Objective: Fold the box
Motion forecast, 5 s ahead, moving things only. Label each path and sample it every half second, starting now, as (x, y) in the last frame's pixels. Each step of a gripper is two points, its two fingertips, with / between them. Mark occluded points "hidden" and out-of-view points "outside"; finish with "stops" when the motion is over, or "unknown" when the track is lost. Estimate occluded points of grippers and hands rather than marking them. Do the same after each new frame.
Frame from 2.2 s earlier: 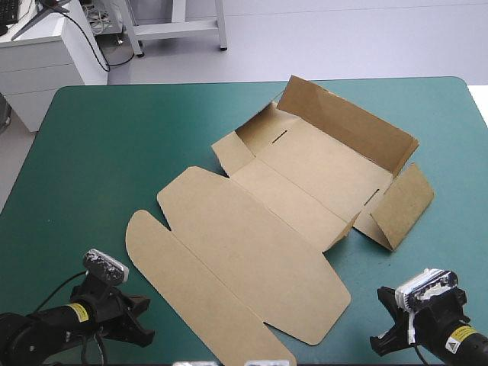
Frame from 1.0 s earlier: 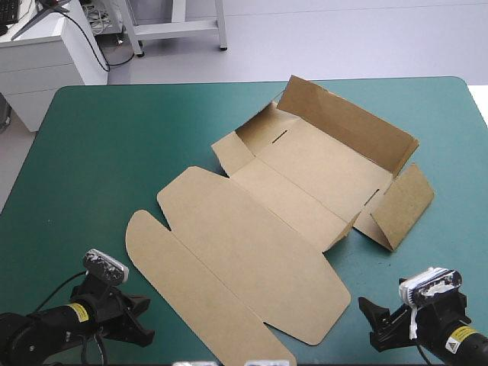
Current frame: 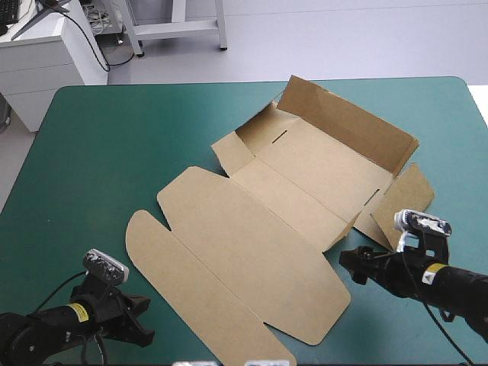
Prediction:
brown cardboard box: (279, 216) (279, 216) (275, 215) (271, 215) (267, 214) (267, 219) (278, 223) (277, 232) (263, 237) (257, 241) (257, 245)
left gripper: (149, 300)/(154, 332) (149, 300)/(154, 332) (149, 300)/(154, 332) (149, 300)/(154, 332) (149, 300)/(154, 332) (149, 300)/(154, 332) (149, 300)/(154, 332) (149, 300)/(154, 332) (149, 300)/(154, 332) (147, 297)/(151, 331) (128, 272)/(133, 311)
right gripper: (356, 281)/(340, 257) (336, 242)/(341, 218) (335, 238)/(341, 221) (335, 235)/(340, 224) (334, 228)/(339, 224) (335, 203)/(339, 199) (330, 177)/(332, 174) (304, 162)/(305, 158) (269, 158)/(269, 155) (255, 161)/(255, 157) (253, 164)/(256, 152)

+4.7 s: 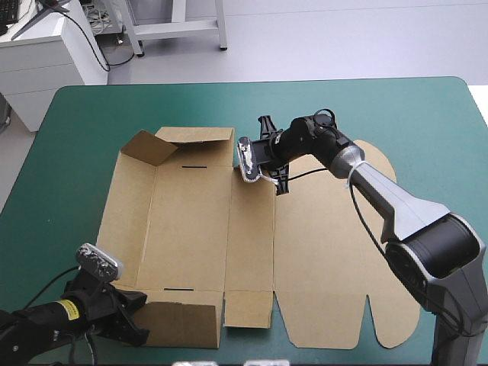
left gripper: (146, 295)/(149, 330) (118, 260)/(124, 301) (111, 234)/(120, 275) (127, 218)/(137, 251) (130, 192)/(145, 215) (79, 181)/(101, 192) (23, 182)/(48, 187) (33, 210)/(63, 201) (69, 242)/(103, 222) (98, 248)/(130, 235) (122, 250)/(140, 244)
right gripper: (254, 162)/(254, 159) (252, 165)/(257, 149) (290, 167)/(299, 144) (348, 186)/(359, 159) (367, 246)/(381, 218) (379, 284)/(396, 254) stops

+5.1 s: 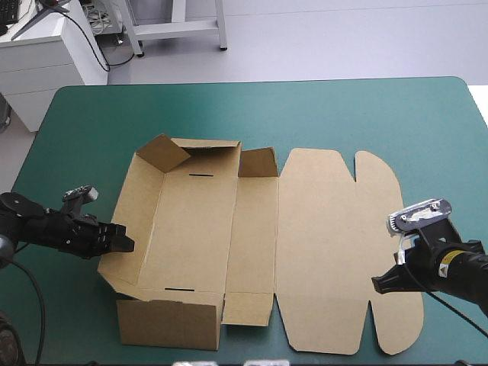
brown cardboard box: (259, 248) (261, 248) (260, 248) (267, 243) (279, 239) (280, 238) (272, 241) (270, 247) (268, 252) stops
left gripper: (129, 249)/(134, 246) (127, 251)/(130, 249) (129, 252)/(133, 250) (143, 222)/(147, 220) (174, 181)/(177, 182) (202, 147)/(205, 151) (213, 139)/(215, 144) (219, 145)/(220, 151) (223, 152)/(224, 158) stops
right gripper: (380, 286)/(396, 254) (380, 286)/(396, 254) (382, 288)/(398, 255) (393, 286)/(408, 244) (405, 293)/(419, 246) (411, 300)/(425, 250) (411, 299)/(425, 250) (408, 291)/(420, 245) (405, 277)/(411, 235) (386, 205)/(388, 169) (366, 129)/(364, 99)

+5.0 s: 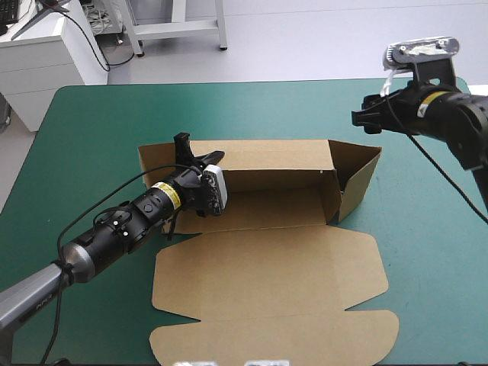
brown cardboard box: (268, 252) (268, 252) (268, 252) (268, 252) (265, 254) (261, 257) (261, 257) (260, 256) (259, 254) (261, 257) (283, 256)
left gripper: (224, 153)/(225, 159) (224, 153)/(225, 159) (224, 153)/(225, 159) (224, 153)/(225, 159) (224, 153)/(225, 159) (224, 153)/(225, 159) (224, 153)/(225, 158) (224, 153)/(224, 158) (222, 152)/(223, 157) (228, 156)/(230, 164) (251, 165)/(257, 184)
right gripper: (367, 130)/(365, 100) (355, 117)/(355, 93) (346, 130)/(348, 114) (344, 144)/(346, 132) (341, 169)/(342, 156) (337, 200)/(337, 191) (321, 212)/(320, 206) (304, 200)/(304, 195) (300, 190)/(300, 184) (319, 178)/(322, 171) (335, 176)/(339, 171)

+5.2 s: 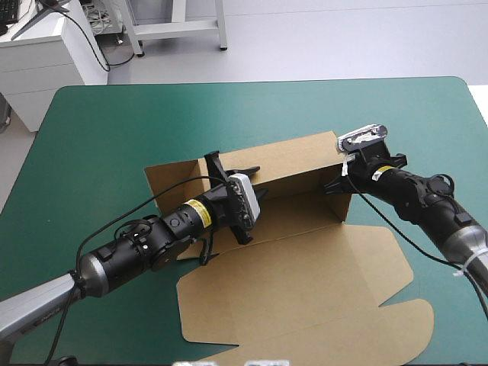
brown cardboard box: (291, 255) (301, 249) (303, 248) (303, 248) (303, 248) (304, 252) (290, 256) (287, 260) (291, 266) stops
left gripper: (260, 168)/(268, 191) (276, 169)/(286, 201) (263, 159)/(272, 194) (198, 159)/(206, 190) (132, 159)/(141, 185) (107, 194)/(119, 223) (109, 199)/(120, 226) stops
right gripper: (340, 175)/(345, 171) (354, 171)/(358, 167) (356, 170)/(361, 166) (356, 170)/(361, 166) (356, 170)/(361, 166) (359, 170)/(364, 166) (347, 167)/(352, 164) (337, 173)/(342, 170) (330, 178)/(338, 175) (334, 167)/(339, 156) (345, 176)/(341, 150)

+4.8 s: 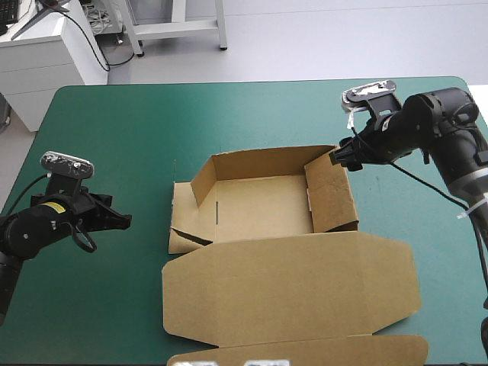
brown cardboard box: (291, 266) (291, 266) (290, 266) (294, 263) (322, 241) (355, 204) (346, 194) (335, 186) (330, 193) (325, 199) (318, 197)
left gripper: (112, 197)/(124, 224) (112, 197)/(124, 224) (112, 197)/(124, 224) (112, 197)/(124, 224) (113, 198)/(124, 225) (113, 198)/(124, 226) (135, 196)/(141, 211) (142, 178)/(145, 178) (169, 179)/(173, 175) (181, 178)/(184, 165) (180, 178)/(178, 153)
right gripper: (348, 170)/(341, 143) (337, 186)/(343, 165) (323, 194)/(348, 188) (335, 189)/(343, 186) (366, 157)/(372, 154) (426, 124)/(432, 120) (430, 104)/(436, 101) (420, 99)/(427, 96) (410, 103)/(417, 100) (398, 108)/(405, 105) (387, 106)/(393, 103)

